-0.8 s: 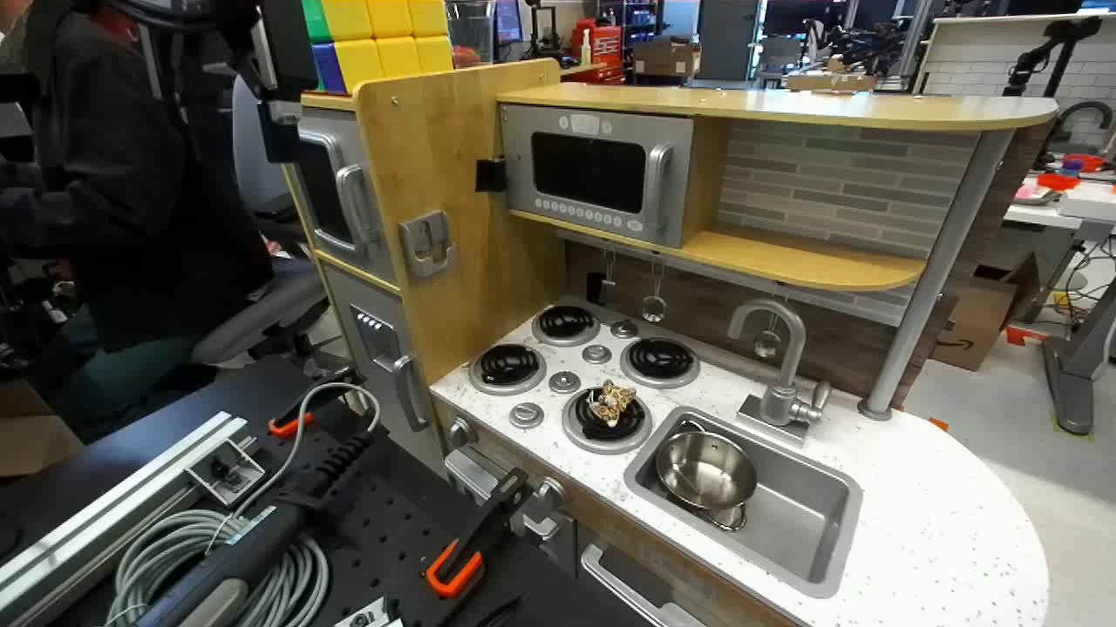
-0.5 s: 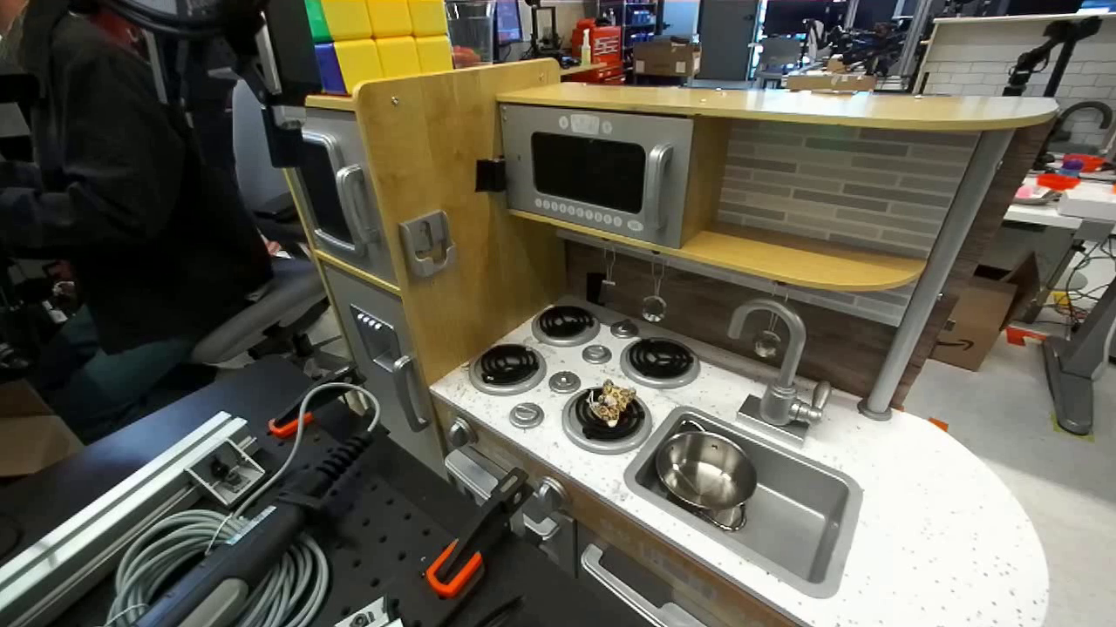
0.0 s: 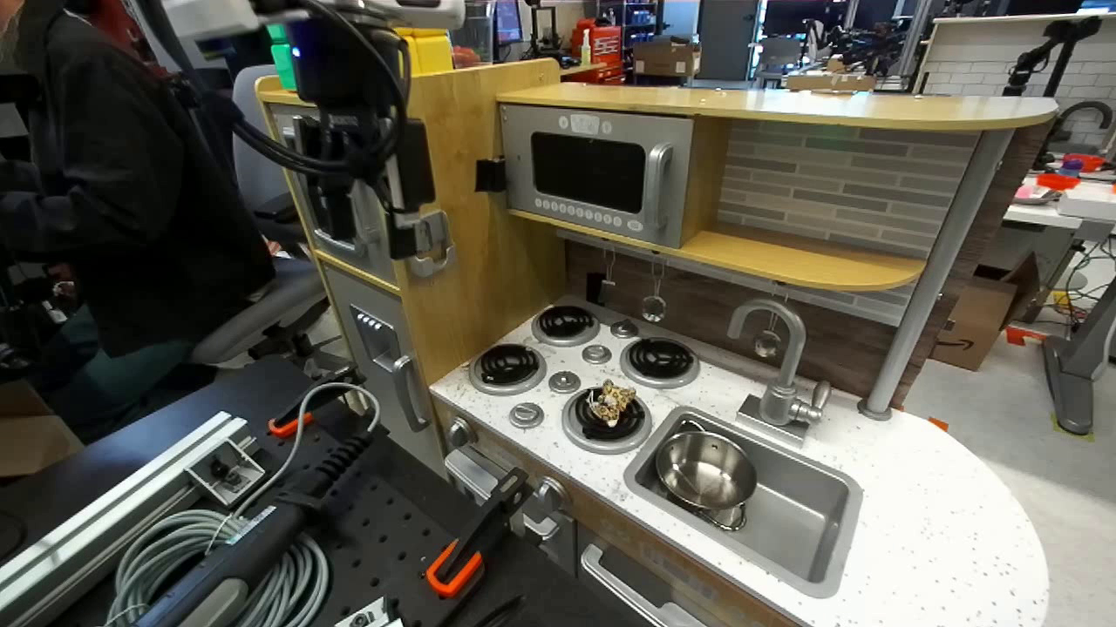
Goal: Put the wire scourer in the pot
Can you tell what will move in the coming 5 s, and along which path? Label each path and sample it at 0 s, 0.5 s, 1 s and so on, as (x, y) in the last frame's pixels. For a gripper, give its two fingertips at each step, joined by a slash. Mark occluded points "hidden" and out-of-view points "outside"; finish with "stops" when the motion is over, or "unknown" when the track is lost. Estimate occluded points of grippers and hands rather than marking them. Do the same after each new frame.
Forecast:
gold wire scourer: (610, 402) (610, 402) (610, 402) (610, 402) (610, 402) (610, 402) (610, 402) (610, 403) (621, 404) (653, 419) (687, 454)
gripper: (405, 257)/(349, 240) (503, 279)/(452, 259) (577, 307)/(533, 288) (583, 340)/(544, 322) (585, 343)/(546, 325) (608, 371)/(568, 347) (615, 408)/(578, 381) (631, 416)/(601, 392) (627, 408)/(616, 399) (672, 422)/(666, 417) (702, 468)/(698, 462)

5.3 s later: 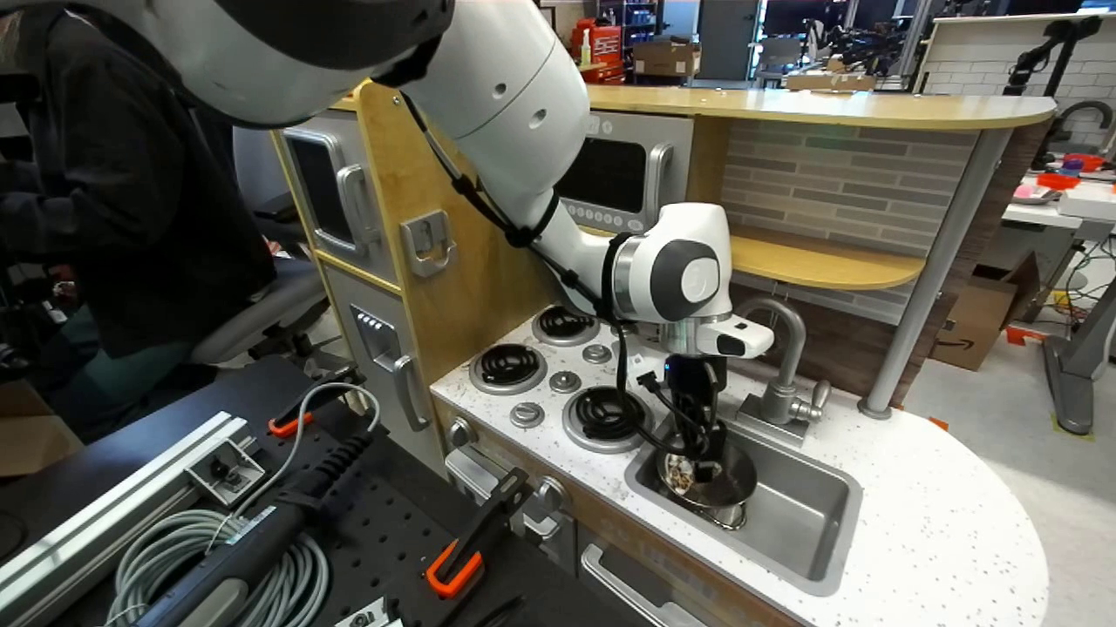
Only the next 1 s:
gripper: (704, 480)/(695, 467) (725, 462)/(702, 430) (758, 388)/(726, 344)

